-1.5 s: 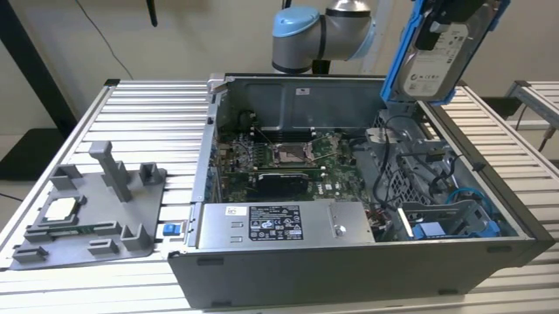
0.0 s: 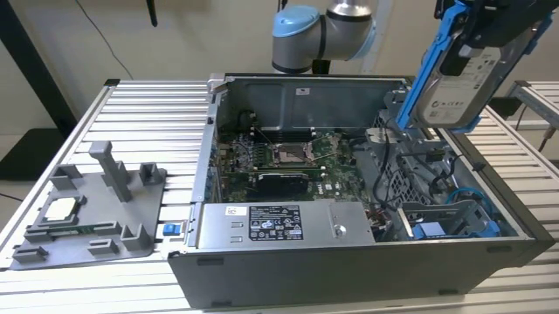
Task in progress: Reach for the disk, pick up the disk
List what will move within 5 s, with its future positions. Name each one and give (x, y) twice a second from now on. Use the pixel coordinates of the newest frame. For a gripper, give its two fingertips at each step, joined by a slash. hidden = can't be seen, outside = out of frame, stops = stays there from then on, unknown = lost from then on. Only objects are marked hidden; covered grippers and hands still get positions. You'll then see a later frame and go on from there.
hard disk in blue caddy: (468, 70) (478, 80) (488, 92) (497, 107) (503, 127) (499, 137) (492, 145) (486, 150) (481, 150) stops
gripper: (453, 69)/(453, 69) (464, 79)/(464, 79) (476, 91)/(476, 91) (488, 106)/(488, 106) (495, 125)/(495, 125) (492, 137)/(492, 137) (482, 145)/(482, 145) (478, 149)/(478, 149) (473, 147)/(473, 147) stops

